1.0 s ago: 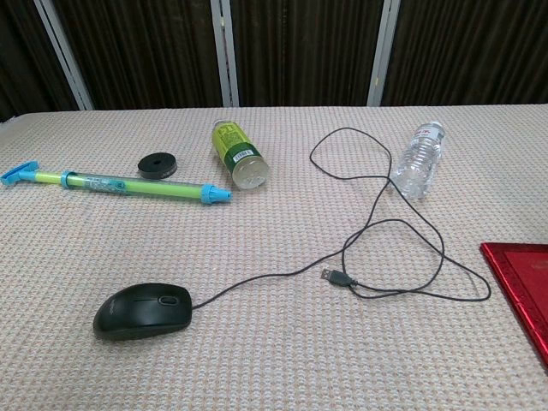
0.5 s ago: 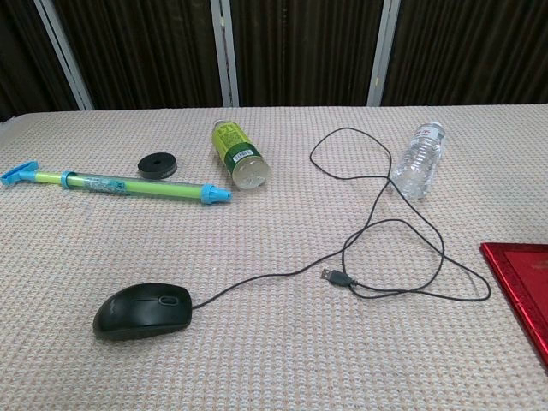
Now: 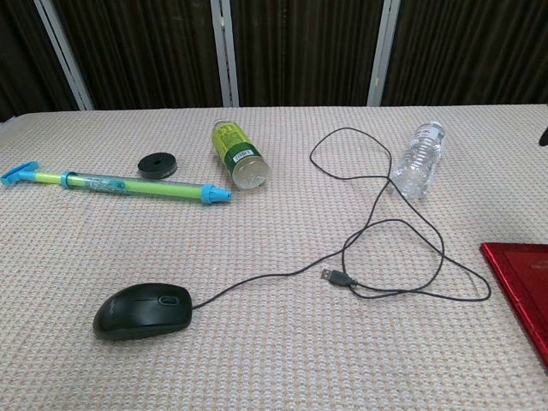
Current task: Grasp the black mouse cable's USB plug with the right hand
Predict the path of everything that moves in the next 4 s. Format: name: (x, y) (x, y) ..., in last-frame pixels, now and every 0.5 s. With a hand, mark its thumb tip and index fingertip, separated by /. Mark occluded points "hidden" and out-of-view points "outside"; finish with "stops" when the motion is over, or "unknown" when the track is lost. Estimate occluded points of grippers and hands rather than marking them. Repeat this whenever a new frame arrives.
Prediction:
black USB plug: (338, 277) (338, 277) (338, 277) (338, 277) (337, 277) (337, 277) (335, 271) (331, 221) (370, 157)
right robot hand: (546, 193)/(541, 144) (414, 242)/(414, 205) (359, 293)/(360, 256) (353, 287)/(360, 265) (348, 285)/(355, 264) (339, 287)/(344, 274) (337, 279)/(344, 267) (336, 232)/(343, 221) (372, 171)/(382, 162)

